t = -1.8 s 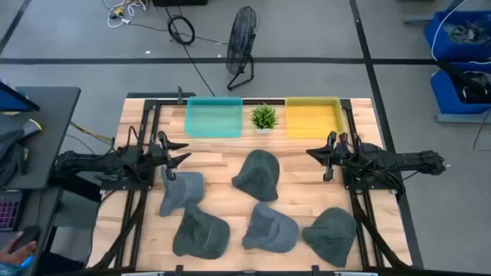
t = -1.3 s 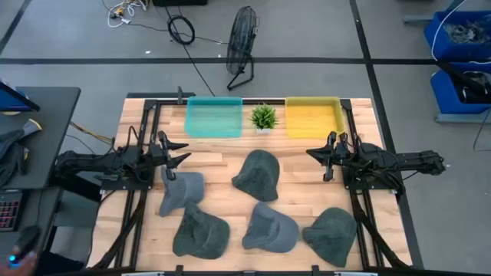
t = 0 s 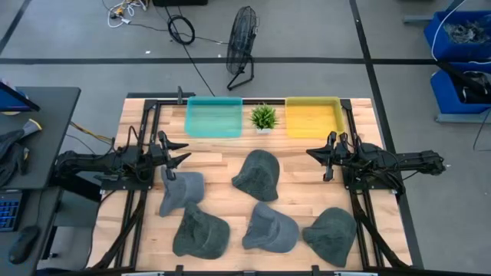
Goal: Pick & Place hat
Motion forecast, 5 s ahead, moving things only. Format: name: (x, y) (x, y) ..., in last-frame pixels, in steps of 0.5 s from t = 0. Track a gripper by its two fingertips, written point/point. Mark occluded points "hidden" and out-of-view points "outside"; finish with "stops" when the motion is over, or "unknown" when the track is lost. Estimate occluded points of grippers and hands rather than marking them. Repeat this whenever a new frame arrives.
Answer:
robot's left gripper: (189, 146)/(191, 154) (189, 146)/(191, 154) (189, 146)/(191, 154) (189, 146)/(191, 154) (187, 143)/(189, 151) (187, 143)/(187, 149) (177, 131)/(178, 139) (195, 135)/(198, 143) (205, 138)/(208, 146) (208, 144)/(212, 152) (213, 158)/(215, 166)

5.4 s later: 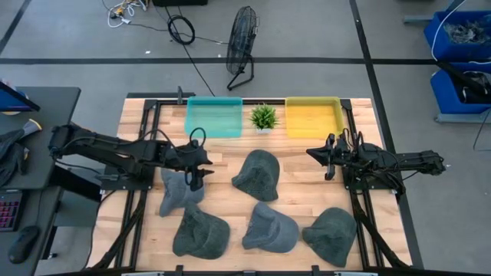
dark green cap: (257, 176) (257, 176) (257, 176) (257, 176) (257, 176) (257, 176) (257, 176) (258, 173) (262, 163) (276, 147) (298, 129)
robot's left gripper: (213, 165)/(214, 173) (214, 166)/(214, 175) (215, 162)/(216, 170) (214, 152)/(216, 160) stops
robot's right gripper: (306, 151)/(307, 151) (308, 147)/(309, 147) (316, 144)/(316, 139) (281, 160)/(282, 154) (261, 167)/(262, 160) (256, 171)/(257, 164) (257, 169)/(259, 163) (259, 167)/(260, 161) (261, 160)/(261, 160) (305, 115)/(305, 114) (323, 102)/(324, 102)

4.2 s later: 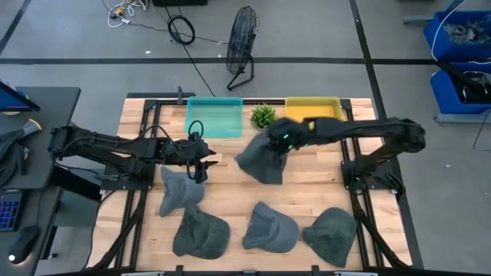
dark green cap: (263, 158) (285, 140) (307, 122) (316, 115) stops
robot's left gripper: (216, 154)/(218, 162) (216, 154)/(218, 162) (216, 154)/(218, 162) (216, 154)/(218, 162) (216, 154)/(218, 162) (216, 154)/(218, 162) (221, 162)/(221, 171) (221, 167)/(221, 176) (221, 167)/(221, 176) (224, 157)/(225, 166) (225, 156)/(226, 165)
robot's right gripper: (266, 146)/(267, 146) (324, 102)/(324, 102) (321, 106)/(321, 106) (322, 105)/(324, 104) (322, 110)/(323, 110) (317, 112)/(321, 110) (305, 116)/(310, 113) (304, 145)/(307, 141) (307, 170)/(310, 166) (315, 210)/(317, 205) (316, 235)/(318, 230)

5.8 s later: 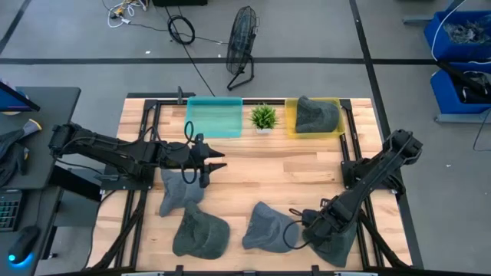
dark green cap: (331, 236) (326, 233) (328, 187) (320, 124) (315, 113) stops
blue-gray cap: (181, 190) (181, 190) (181, 190) (181, 190) (181, 190) (181, 190) (181, 190) (181, 190) (181, 190) (182, 191) (192, 190)
robot's left gripper: (225, 156)/(226, 164) (225, 156)/(226, 164) (225, 156)/(226, 164) (228, 144)/(230, 153) (226, 135)/(229, 144) (225, 137)/(227, 145) (224, 138)/(226, 147) (186, 153)/(193, 158) (165, 183)/(173, 186) (173, 191)/(180, 193) (186, 189)/(186, 189)
robot's right gripper: (320, 237)/(321, 228) (313, 219)/(313, 219) (322, 175)/(322, 174) (322, 114)/(322, 113) (316, 102)/(316, 102) (309, 112)/(310, 111) (312, 116)/(316, 110) (312, 118)/(317, 113) (303, 117)/(307, 113) stops

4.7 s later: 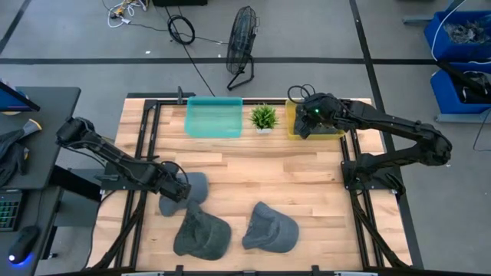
blue-gray cap: (183, 191) (199, 188) (204, 175) (213, 142) (208, 117) (211, 108) (215, 105) (218, 110) (219, 114) stops
robot's left gripper: (174, 188)/(177, 190) (191, 186)/(192, 186) (199, 175)/(199, 175) (209, 140)/(209, 140) (203, 106)/(203, 106) (216, 101)/(216, 101) (214, 103)/(214, 103) (216, 108)/(217, 108) (218, 110)/(218, 110) (214, 112)/(214, 112) (216, 115)/(217, 116)

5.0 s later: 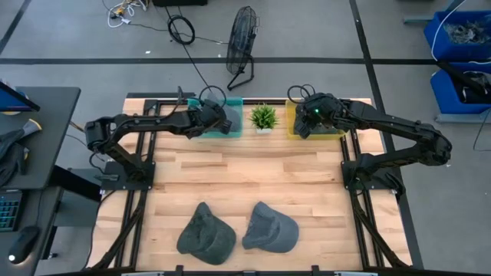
dark green cap: (206, 236) (206, 236) (206, 236) (206, 236) (206, 236) (206, 236) (206, 236) (208, 234) (223, 226) (244, 196) (246, 189)
robot's left gripper: (216, 115)/(217, 116) (223, 112)/(227, 115) (236, 148)/(236, 152) (228, 186)/(227, 192) (205, 220)/(208, 226) (205, 224)/(207, 230) (212, 221)/(209, 228) (211, 218)/(210, 220) (224, 212)/(224, 212) (239, 181)/(239, 181) (242, 171)/(242, 172)
robot's right gripper: (301, 116)/(305, 111) (300, 115)/(304, 110) (292, 134)/(294, 128) (288, 193)/(285, 186) (284, 208)/(282, 202) (282, 208)/(279, 202) (281, 208)/(279, 202) (275, 208)/(273, 202) (260, 210)/(256, 203) (259, 198)/(259, 191) (270, 182)/(272, 176)

